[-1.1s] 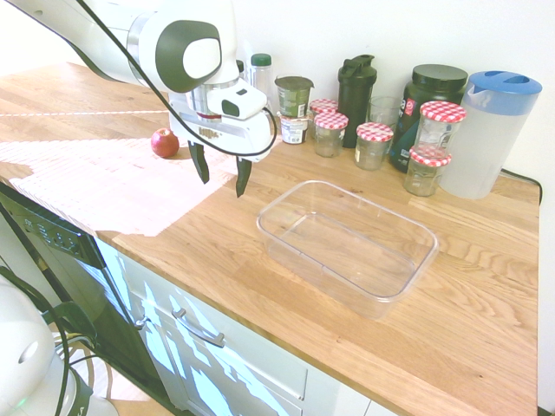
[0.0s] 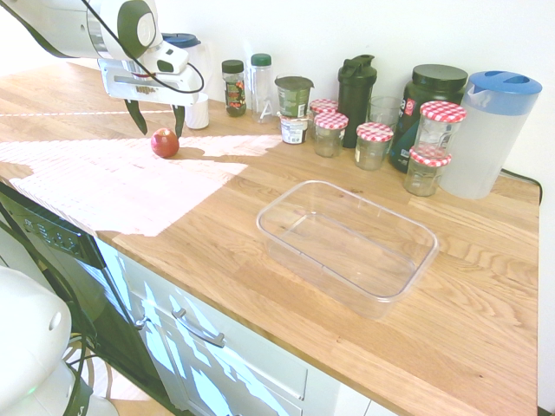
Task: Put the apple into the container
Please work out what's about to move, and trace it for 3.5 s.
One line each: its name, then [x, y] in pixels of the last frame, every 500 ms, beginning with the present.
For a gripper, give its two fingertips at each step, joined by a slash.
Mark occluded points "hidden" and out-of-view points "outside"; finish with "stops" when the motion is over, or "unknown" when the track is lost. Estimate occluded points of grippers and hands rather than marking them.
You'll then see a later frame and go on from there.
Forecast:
red apple: [165, 143] [165, 143] [164, 143] [175, 110] [251, 105] [317, 195] [328, 220] [336, 239]
gripper: [180, 134]/[149, 130] [185, 142]/[154, 141] [181, 144]/[155, 142] [189, 110]/[166, 108] [283, 114]/[257, 107] [337, 204]/[309, 188] [354, 247]/[328, 228] [357, 250]/[331, 231]

